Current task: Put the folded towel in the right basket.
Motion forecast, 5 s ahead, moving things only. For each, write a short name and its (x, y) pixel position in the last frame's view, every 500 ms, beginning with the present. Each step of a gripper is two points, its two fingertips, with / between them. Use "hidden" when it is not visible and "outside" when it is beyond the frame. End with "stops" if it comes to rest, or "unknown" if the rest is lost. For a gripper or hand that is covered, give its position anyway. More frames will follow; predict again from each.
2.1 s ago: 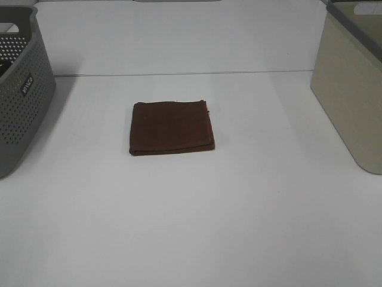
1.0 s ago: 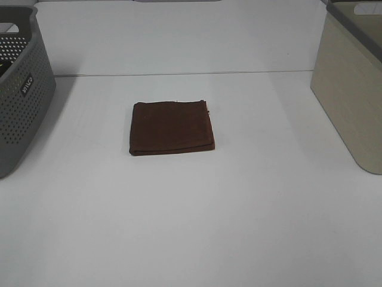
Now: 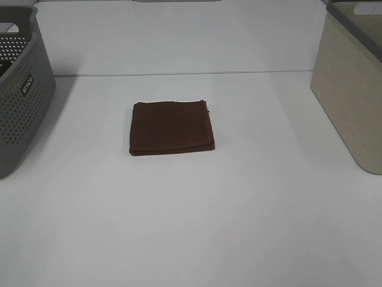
black robot gripper: outside outside outside outside outside outside outside (231, 48)/(264, 48) (204, 97)/(232, 102) (197, 121)/(222, 128) (191, 128)/(210, 128)

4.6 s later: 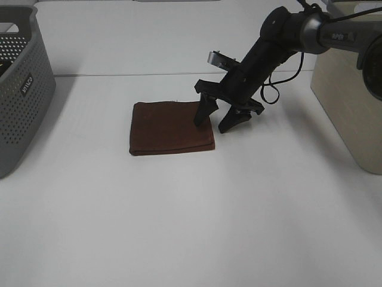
folded brown towel: (171, 127) (169, 128) (208, 84) (250, 37) (281, 3) hidden hidden hidden hidden hidden hidden
black robot gripper: (198, 125)/(222, 132) (189, 128)/(207, 128) outside outside outside outside outside outside outside outside outside

